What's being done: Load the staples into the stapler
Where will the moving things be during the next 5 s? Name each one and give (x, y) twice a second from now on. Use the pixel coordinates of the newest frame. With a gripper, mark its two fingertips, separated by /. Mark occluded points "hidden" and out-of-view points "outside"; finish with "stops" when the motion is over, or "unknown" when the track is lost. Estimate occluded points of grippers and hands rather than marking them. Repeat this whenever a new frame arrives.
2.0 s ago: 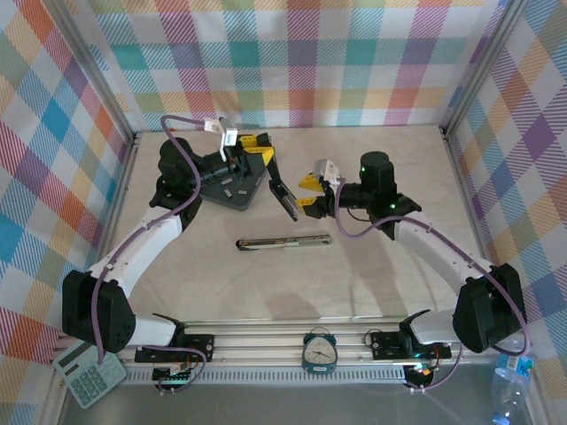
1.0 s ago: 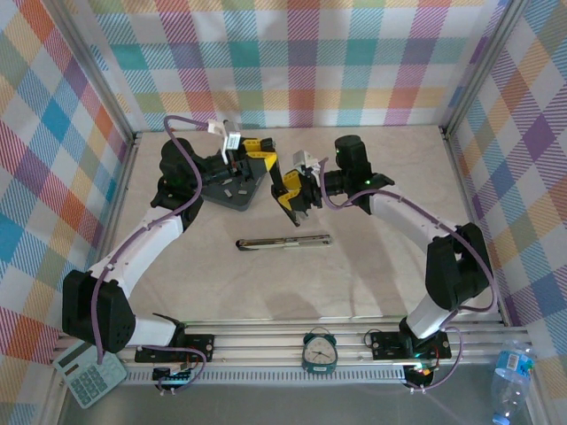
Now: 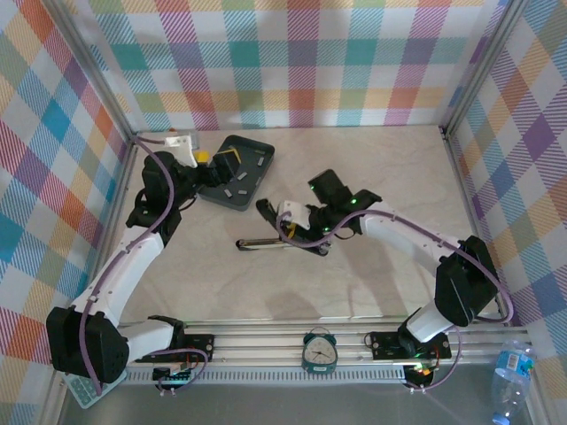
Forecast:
black stapler: (290, 230) (293, 243) (290, 244) (290, 246) (284, 253) (277, 262) (276, 270) stops
robot's left gripper: (208, 154)/(235, 152) (224, 194)/(243, 185) (243, 238)/(259, 227) (241, 248)/(259, 236) (228, 263)/(250, 251) (207, 236)/(231, 222) (205, 226)/(229, 213) (207, 218)/(231, 206) (224, 179)/(248, 172) (259, 165)/(280, 164) (272, 171)/(291, 170)
robot's right gripper: (289, 237)/(289, 234) (294, 250)/(294, 248) (292, 253)/(292, 251) (290, 252)/(290, 249) (296, 257)/(296, 255) (288, 265)/(288, 262) (282, 269)/(282, 267) (284, 272)/(284, 265) (286, 253)/(290, 238) (294, 231)/(304, 224) (305, 222)/(316, 218)

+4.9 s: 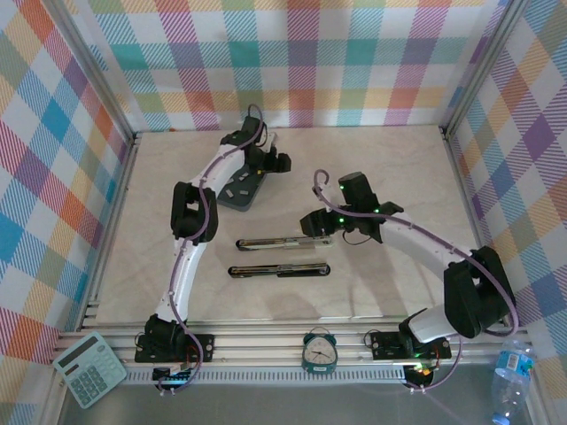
dark tray of staples: (237, 174) (270, 182) (297, 189) (297, 189) (297, 189) (297, 189) (307, 189) (330, 198) (344, 203) stops
silver staple strip: (244, 176) (275, 186) (299, 194) (299, 194) (299, 194) (299, 194) (307, 196) (328, 204) (341, 209) stops
silver staple strip: (229, 182) (259, 187) (283, 192) (283, 192) (283, 192) (283, 192) (292, 190) (317, 193) (332, 196) (335, 197) hidden
robot's left gripper: (269, 170)/(288, 169) (308, 182)/(324, 185) (314, 190)/(332, 192) (257, 177)/(281, 172) (249, 196)/(273, 189) (255, 201)/(277, 193) (265, 195)/(286, 187) (290, 186)/(311, 180) (307, 181)/(328, 175) (259, 182)/(282, 174) (237, 201)/(260, 191)
robot's right gripper: (301, 225)/(312, 220) (330, 209)/(342, 208) (341, 211)/(355, 211) (330, 178)/(347, 179) (325, 165)/(342, 165) (325, 170)/(340, 169) (332, 185)/(345, 185) (355, 203)/(369, 206) (378, 203)/(395, 207) (355, 194)/(367, 190) (339, 207)/(349, 201)

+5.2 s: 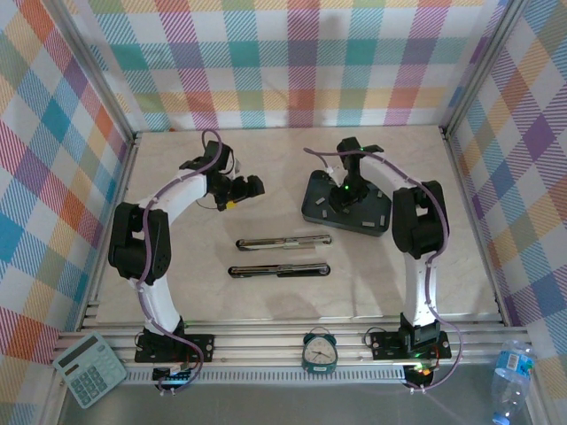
dark tray of staples: (347, 203) (346, 203) (345, 202) (345, 202) (350, 201) (359, 201) (369, 200) stops
silver staple strip: (344, 210) (344, 210) (344, 209) (351, 203) (355, 202) (354, 208) (353, 213) (334, 218) (315, 222) (315, 231) (316, 236)
robot's left gripper: (236, 204)/(260, 194) (237, 204)/(260, 194) (239, 203)/(262, 192) (259, 203)/(282, 193) (283, 209)/(305, 201) (303, 213)/(326, 205) (324, 206)/(347, 200) (266, 184)/(292, 181) (235, 209)/(261, 207) (238, 197)/(263, 198) (238, 197)/(263, 198)
robot's right gripper: (337, 209)/(348, 202) (338, 209)/(346, 204) (339, 207)/(344, 204) (344, 199)/(348, 197) (352, 197)/(356, 195) (355, 200)/(359, 199) (352, 201)/(356, 199) (331, 205)/(333, 203) (313, 218)/(313, 216) (311, 229)/(311, 227) (312, 232)/(312, 230)

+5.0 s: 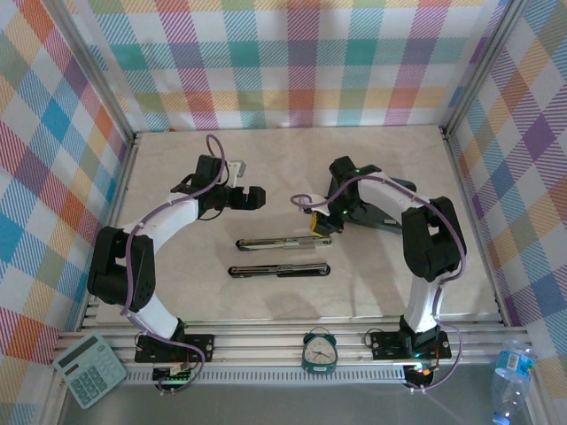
robot's right gripper: (312, 232)/(312, 230) (312, 234)/(312, 232) (313, 235)/(313, 233) (313, 236)/(313, 234) (314, 236)/(314, 234) (317, 237)/(316, 234) (318, 237)/(317, 230) (328, 199)/(334, 193) (351, 191)/(361, 188) stops

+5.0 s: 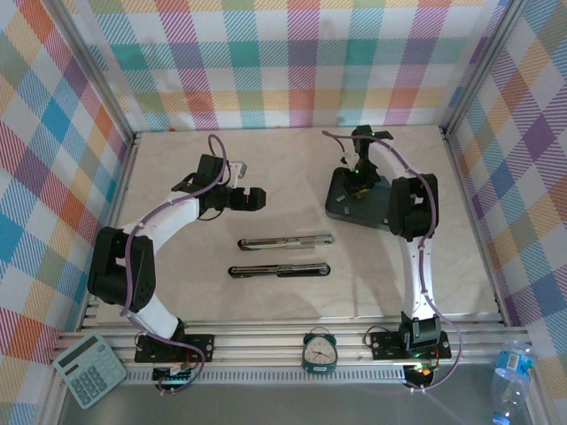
silver staple strip: (358, 195) (356, 193) (344, 206) (320, 242) (311, 260) (310, 265) stops
robot's left gripper: (238, 199)/(263, 200) (238, 199)/(263, 200) (241, 201)/(266, 201) (246, 204)/(271, 204) stops
robot's right gripper: (351, 194)/(358, 192) (352, 191)/(356, 190) (334, 192)/(337, 191) (310, 244)/(310, 242) (306, 260)/(306, 258) (305, 264)/(305, 262) stops

